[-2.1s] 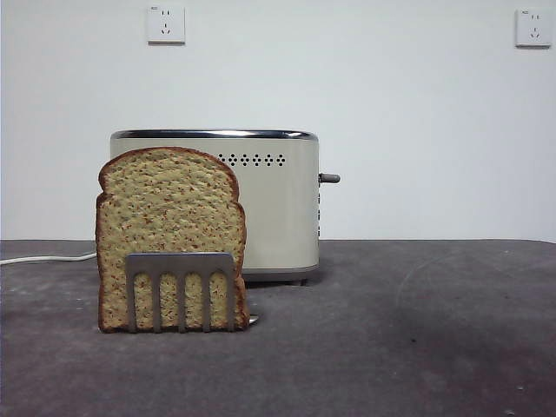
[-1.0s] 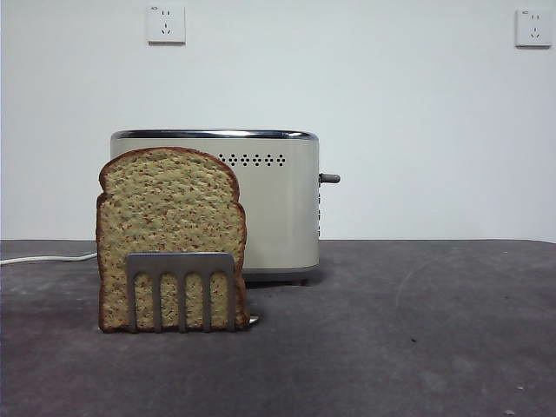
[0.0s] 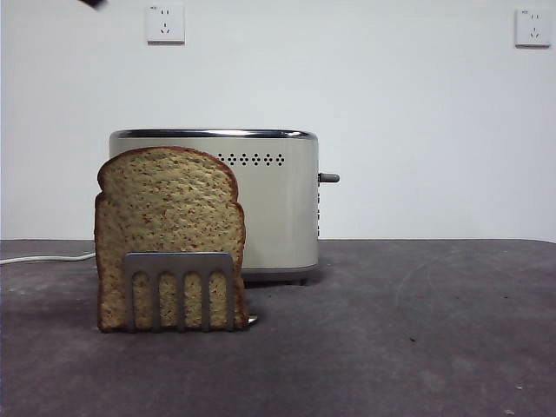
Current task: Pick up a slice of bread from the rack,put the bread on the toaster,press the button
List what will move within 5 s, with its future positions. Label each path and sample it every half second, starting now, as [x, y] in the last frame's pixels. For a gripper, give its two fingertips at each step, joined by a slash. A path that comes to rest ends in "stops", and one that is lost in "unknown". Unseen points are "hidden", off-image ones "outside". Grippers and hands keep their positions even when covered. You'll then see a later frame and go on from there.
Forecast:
slice of bread: [171, 241] [171, 241] [172, 240] [182, 200] [204, 27] [204, 39] [214, 112] [221, 145] stops
left gripper: [96, 6]/[122, 0] [153, 144]/[173, 141] [166, 169]/[175, 163] [175, 167]/[178, 163] outside outside [208, 66]/[211, 65] [207, 89]/[211, 89] outside outside outside
right gripper: outside outside outside outside outside outside outside outside [414, 34]/[416, 37] [351, 99]/[353, 101] [333, 149]/[335, 151]

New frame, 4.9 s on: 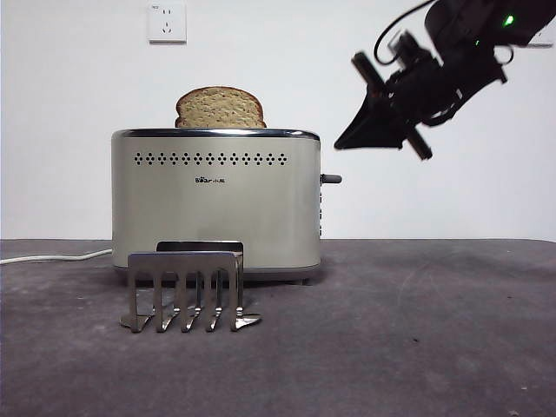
slice of bread: [221, 143] [221, 152] [221, 177] [221, 179] [221, 179] [219, 142] stops
gray toaster lever: [330, 178] [330, 188] [330, 216] [330, 218] [330, 218] [330, 178] stops
right gripper: [335, 145]/[337, 147] [329, 171]/[331, 173] [328, 206]/[330, 208] [328, 208]/[329, 210] [328, 208]/[329, 210] [356, 79]/[358, 82] outside outside outside outside outside

